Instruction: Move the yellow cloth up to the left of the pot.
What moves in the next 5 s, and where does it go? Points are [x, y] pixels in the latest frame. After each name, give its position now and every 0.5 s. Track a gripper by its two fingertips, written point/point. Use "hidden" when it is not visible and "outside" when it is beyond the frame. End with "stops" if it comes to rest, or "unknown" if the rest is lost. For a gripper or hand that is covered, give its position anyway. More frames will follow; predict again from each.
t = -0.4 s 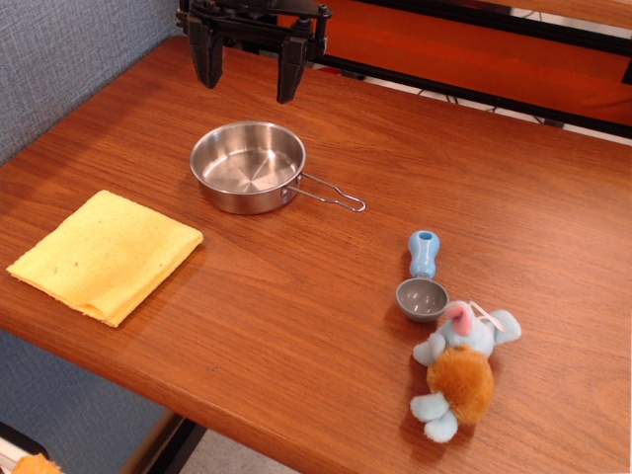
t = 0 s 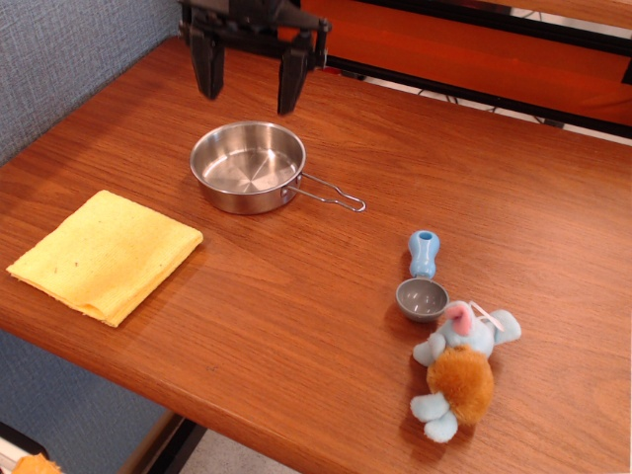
yellow cloth: [106, 257] [106, 257] [106, 257] [106, 257] [102, 245] [95, 216] [101, 192] [122, 170] [145, 150] [152, 144] [151, 142]
black robot gripper: [210, 98]/[285, 114] [154, 151]/[224, 169] [98, 205]/[162, 224] [74, 237]/[133, 256] [70, 237]/[126, 255] [65, 211]/[119, 225] [71, 188]/[126, 199] [94, 164]/[149, 173] [117, 144]/[173, 153] [124, 138]/[179, 147] [117, 108]/[178, 116]

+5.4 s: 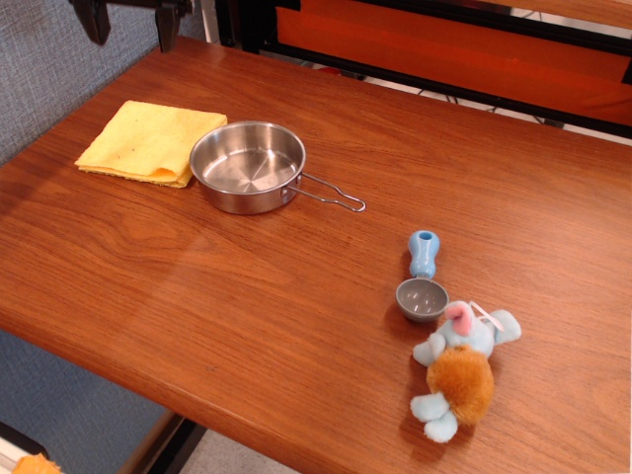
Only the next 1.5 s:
black robot gripper: [100, 43]/[166, 51] [92, 91]/[168, 102] [28, 151]/[117, 165] [0, 177]/[73, 194]

